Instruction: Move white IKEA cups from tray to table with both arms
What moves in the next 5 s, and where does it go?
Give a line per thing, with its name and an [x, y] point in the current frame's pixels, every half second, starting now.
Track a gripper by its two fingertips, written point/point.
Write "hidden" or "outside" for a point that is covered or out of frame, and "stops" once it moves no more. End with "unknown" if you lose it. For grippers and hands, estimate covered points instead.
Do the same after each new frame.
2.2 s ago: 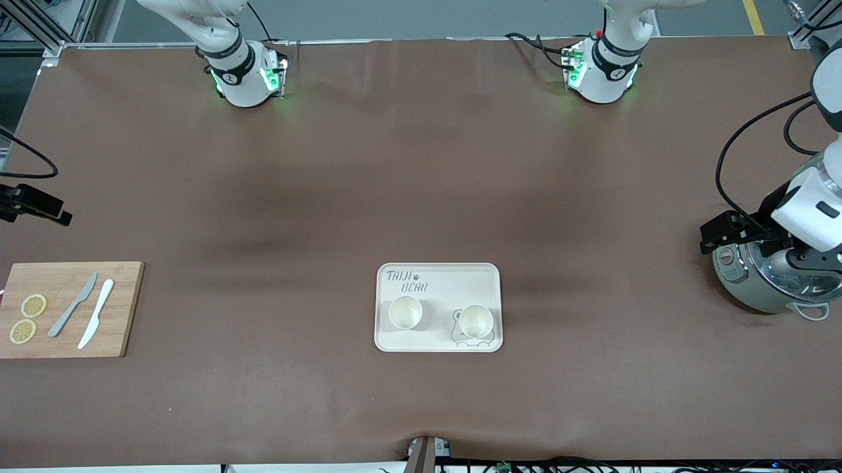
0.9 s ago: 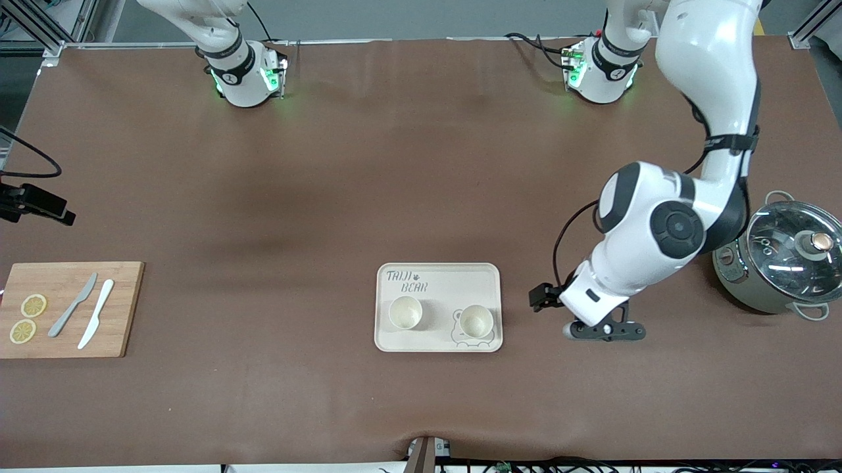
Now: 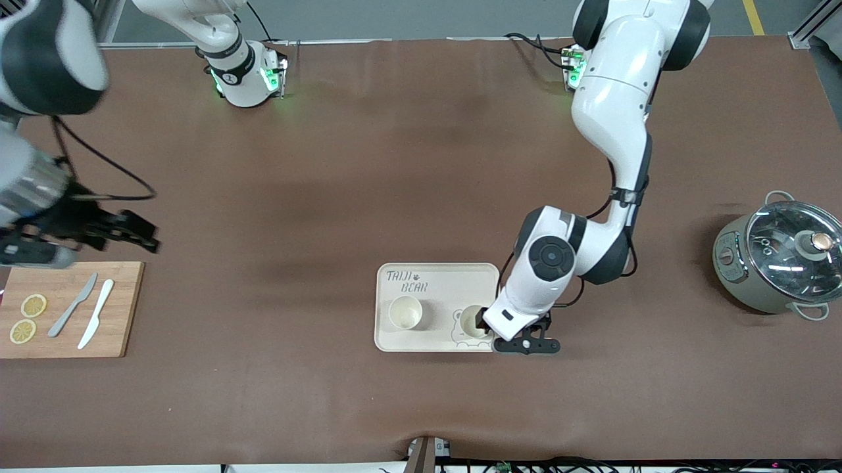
white cup: [405, 313] [405, 313] [405, 313] [405, 313] [405, 313] [405, 313] [405, 313] [405, 313] [406, 308] [366, 307] [303, 309]
white cup: [475, 322] [475, 322] [475, 322] [476, 324] [494, 320] [564, 294] [607, 265] [606, 253] [605, 257] stops
robot's left gripper: [487, 329]/[525, 330] [484, 333]/[522, 334] [471, 325]/[508, 324] [471, 323]/[485, 320] [494, 321]/[495, 321] [564, 297]/[566, 297] [632, 265]/[634, 265] [611, 255]/[612, 255] [614, 259]/[616, 259] stops
robot's right gripper: [106, 246]/[154, 248] [267, 265]/[309, 272] [339, 286]/[379, 293] [353, 304]/[391, 309] [362, 303]/[400, 306] [368, 304]/[405, 307] [375, 305]/[410, 307] [375, 305]/[411, 306] [384, 307]/[403, 308] [393, 309]/[394, 309] [337, 318]/[338, 318]

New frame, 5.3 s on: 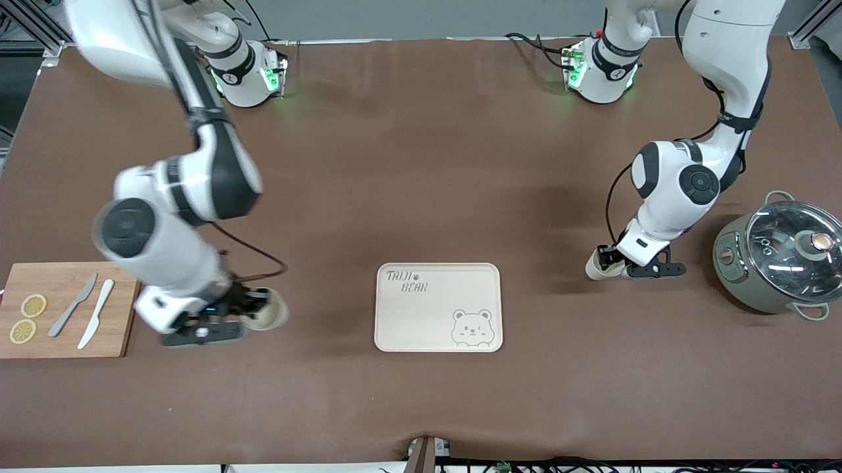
white cup: [268, 310] [226, 303] [221, 304] [228, 306] stops
robot's left gripper: [604, 267]/[619, 266] [603, 248]/[638, 246] [640, 247]/[680, 245] [714, 251]/[760, 242] [761, 251]/[808, 238] [756, 259]/[801, 248] [782, 248]/[829, 238] [782, 251]/[830, 241] [803, 275]/outside [755, 289]/[802, 283] [731, 289]/[781, 286]
robot's right gripper: [249, 314]/[250, 314] [199, 307]/[201, 307] [205, 310]/[206, 310] [217, 314]/[218, 314] [207, 320]/[223, 315] [153, 317]/[192, 307] [51, 267]/[105, 263] [21, 234]/[76, 232] stops

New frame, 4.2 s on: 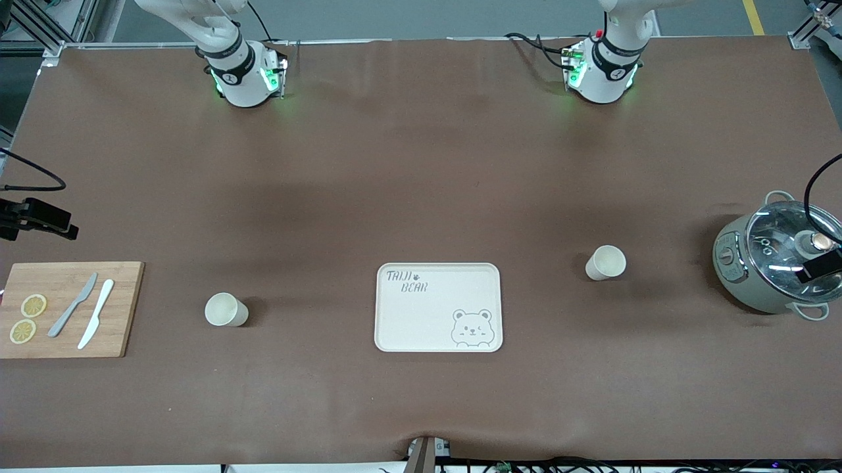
robot's left gripper: [802, 278]/outside [713, 293]/[760, 291] [744, 264]/[795, 261] [765, 216]/[813, 214] [806, 215]/outside [755, 222]/[809, 222] [766, 224]/[820, 222] [782, 211]/[840, 212] [719, 208]/[773, 221] stops

